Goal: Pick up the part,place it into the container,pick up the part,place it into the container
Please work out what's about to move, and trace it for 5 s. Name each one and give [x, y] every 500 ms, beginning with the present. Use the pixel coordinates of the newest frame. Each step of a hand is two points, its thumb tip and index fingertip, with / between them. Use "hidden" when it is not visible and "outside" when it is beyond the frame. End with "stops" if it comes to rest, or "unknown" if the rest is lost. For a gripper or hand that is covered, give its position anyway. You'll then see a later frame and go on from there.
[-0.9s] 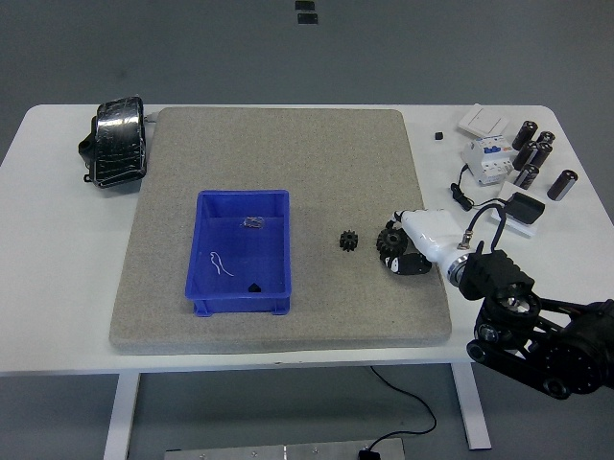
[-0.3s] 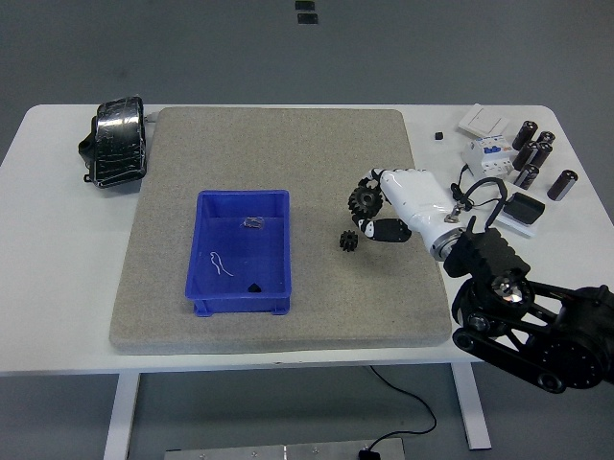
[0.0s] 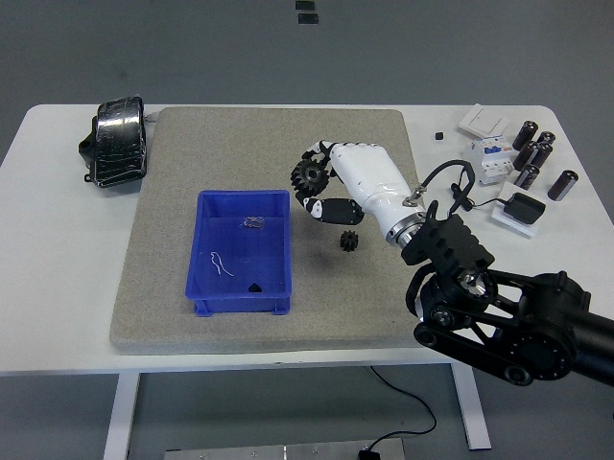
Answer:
large black gear: [309, 177] [251, 222] [249, 242] [250, 239] [255, 229] [247, 237] [222, 248] [204, 255] stops
blue plastic bin: [240, 252] [240, 252] [240, 252] [240, 252] [240, 252] [238, 252] [228, 253] [223, 254] stops
white and black robot hand: [299, 195]/[305, 158] [243, 239]/[244, 203] [242, 260]/[241, 223] [243, 256]/[242, 218] [248, 246]/[248, 210] [243, 252]/[244, 213] [242, 257]/[243, 199] [280, 244]/[283, 181] [334, 245]/[337, 197] [342, 258]/[345, 222] [341, 255]/[343, 229]

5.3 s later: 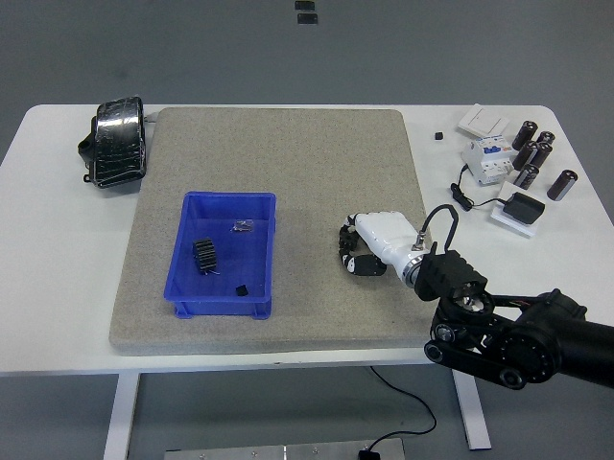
small black gear: [349, 241] [349, 243] [313, 222] [254, 225] [233, 252] [220, 264] [207, 280] [215, 280] stops
white and black robot hand: [341, 251]/[342, 230] [341, 252]/[342, 231] [307, 232]/[305, 209] [249, 236]/[244, 213] [229, 262]/[222, 240] [229, 263]/[220, 236] [262, 224]/[256, 191] [344, 134]/[350, 104] [459, 99]/[466, 78] [504, 115]/[514, 90] [537, 127]/[547, 99]

